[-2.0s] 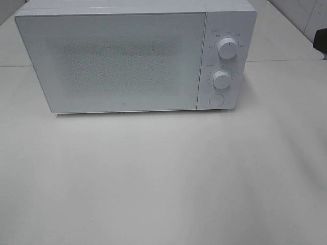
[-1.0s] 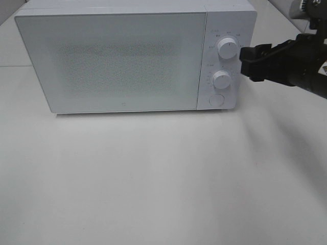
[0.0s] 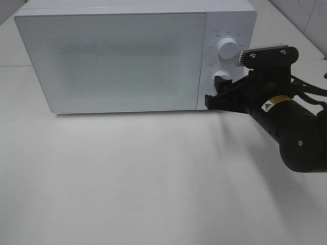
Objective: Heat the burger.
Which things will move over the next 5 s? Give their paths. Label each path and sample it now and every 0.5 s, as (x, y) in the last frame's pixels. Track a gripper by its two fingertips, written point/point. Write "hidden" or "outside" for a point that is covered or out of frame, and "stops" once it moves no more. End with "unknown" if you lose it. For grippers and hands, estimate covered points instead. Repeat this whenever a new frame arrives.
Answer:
black robot gripper: (216, 82)/(223, 82) (213, 79)/(221, 81) (209, 77)/(219, 80) (207, 77)/(224, 79) (207, 74)/(229, 76) (209, 73)/(232, 74) (209, 80)/(232, 80) (207, 82)/(232, 83) (210, 80)/(232, 81) (212, 79)/(230, 81) (214, 77)/(229, 82)

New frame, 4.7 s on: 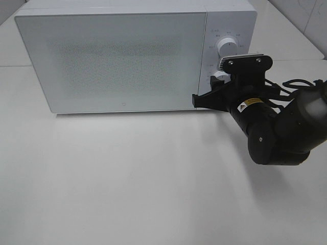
black robot gripper: (213, 79)/(230, 81) (214, 76)/(229, 84) (218, 73)/(225, 87) (222, 72)/(221, 89) (223, 71)/(221, 89) (214, 69)/(217, 97) (186, 78)/(199, 99) (175, 86)/(193, 89) (190, 92)/(204, 95) (206, 95)/(217, 107) outside

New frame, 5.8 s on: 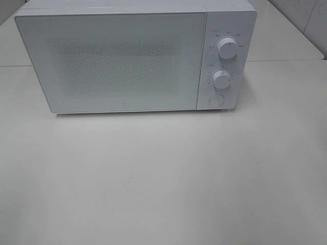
black robot gripper: outside outside outside outside outside outside outside outside outside (289, 60)/(292, 54) (253, 79)/(258, 76)

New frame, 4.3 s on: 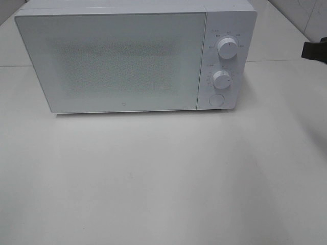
white microwave door: (117, 63) (117, 63) (117, 63) (117, 63) (117, 63) (117, 63) (117, 63) (117, 63) (117, 63) (113, 71) (102, 91)
black robot gripper: (303, 53)/(306, 46) (267, 71)/(271, 67) (232, 90)/(237, 88) (217, 100)/(221, 101) (227, 98)/(229, 101) (227, 98)/(229, 102) (219, 104)/(221, 107) (213, 101)/(215, 104) stops

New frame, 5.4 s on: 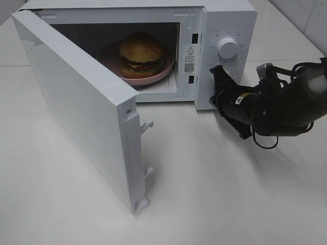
white microwave door: (85, 108) (75, 113) (75, 113) (75, 113) (75, 113) (75, 113) (75, 113) (75, 113) (74, 114) (69, 117) (61, 121)
black robot gripper: (211, 99)/(213, 102) (224, 100)/(227, 103) (209, 99)/(213, 101) (209, 101)/(214, 103) (220, 106)/(225, 109) (203, 103)/(209, 106) (168, 98)/(174, 102) (141, 96)/(147, 100) (125, 98)/(129, 100) (102, 95)/(106, 98) (106, 98)/(109, 103)

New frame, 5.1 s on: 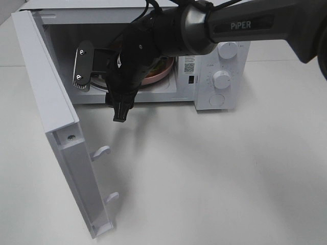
pink plate: (135, 64) (135, 64) (135, 64) (135, 64) (135, 64) (135, 64) (135, 64) (135, 66) (135, 68) (134, 71) (133, 74)
burger: (142, 56) (142, 56) (142, 56) (142, 56) (142, 56) (142, 56) (142, 56) (142, 57) (142, 58) (144, 61) (148, 64)
black robot gripper: (107, 98)/(109, 104) (114, 95)/(116, 102) (119, 92)/(120, 100) (121, 89)/(123, 97) (128, 83)/(128, 99) (132, 77)/(131, 96) (135, 78)/(135, 99) (136, 81)/(135, 95) (136, 83)/(136, 92) (139, 88)/(140, 95) (144, 93)/(144, 100)

